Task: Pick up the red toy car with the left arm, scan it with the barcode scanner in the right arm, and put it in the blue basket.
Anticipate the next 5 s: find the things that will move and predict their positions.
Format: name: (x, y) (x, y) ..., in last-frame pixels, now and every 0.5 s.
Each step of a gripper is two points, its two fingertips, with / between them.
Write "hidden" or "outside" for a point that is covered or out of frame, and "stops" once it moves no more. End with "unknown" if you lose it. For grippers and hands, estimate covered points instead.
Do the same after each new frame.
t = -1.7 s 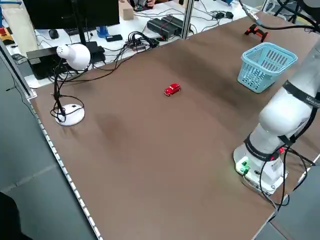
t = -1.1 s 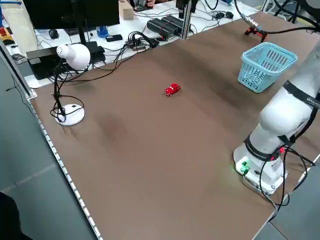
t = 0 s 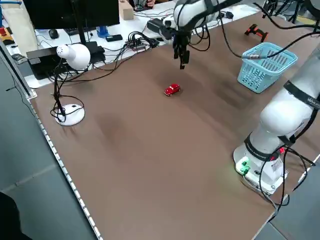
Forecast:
red toy car: (173, 89) (173, 89) (173, 89) (172, 90) (172, 88) (174, 79) (176, 70) (182, 58) (202, 35) (217, 25) (230, 23)
black robot gripper: (176, 58)/(182, 68) (172, 70)/(180, 79) (167, 81)/(178, 89) (167, 84)/(177, 92) (168, 84)/(176, 92) (170, 75)/(177, 83) (173, 67)/(179, 74) (178, 55)/(184, 62) (198, 32)/(204, 38) (214, 22)/(220, 27) (227, 20)/(233, 24)

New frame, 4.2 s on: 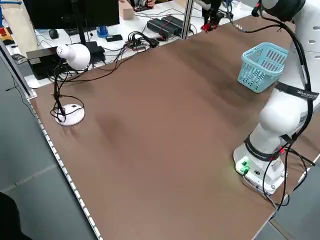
red toy car: (210, 26) (222, 24) (235, 22) (241, 23) (244, 23) (246, 23) (249, 23) (261, 31) (268, 41) (268, 50) (268, 56)
black robot gripper: (206, 23)/(213, 28) (220, 21)/(226, 26) (233, 19)/(238, 23) (238, 20)/(244, 25) (242, 21)/(247, 25) (244, 21)/(249, 25) (247, 21)/(252, 25) (258, 28)/(264, 33) (266, 38)/(272, 43) (266, 47)/(272, 52) (265, 54)/(271, 59)

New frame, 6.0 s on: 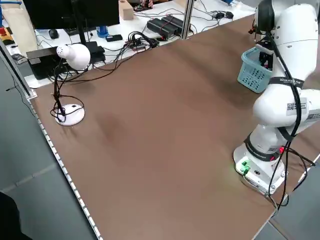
red toy car: (266, 66) (265, 68) (264, 69) (263, 71) (260, 74) stops
black robot gripper: (262, 64)/(270, 68) (262, 65)/(269, 70) (261, 66)/(268, 71) (261, 67)/(267, 72) (259, 66)/(269, 72) (259, 56)/(269, 64) (260, 45)/(268, 52) (256, 33)/(262, 41) (231, 21)/(237, 29) (207, 9)/(212, 17) outside

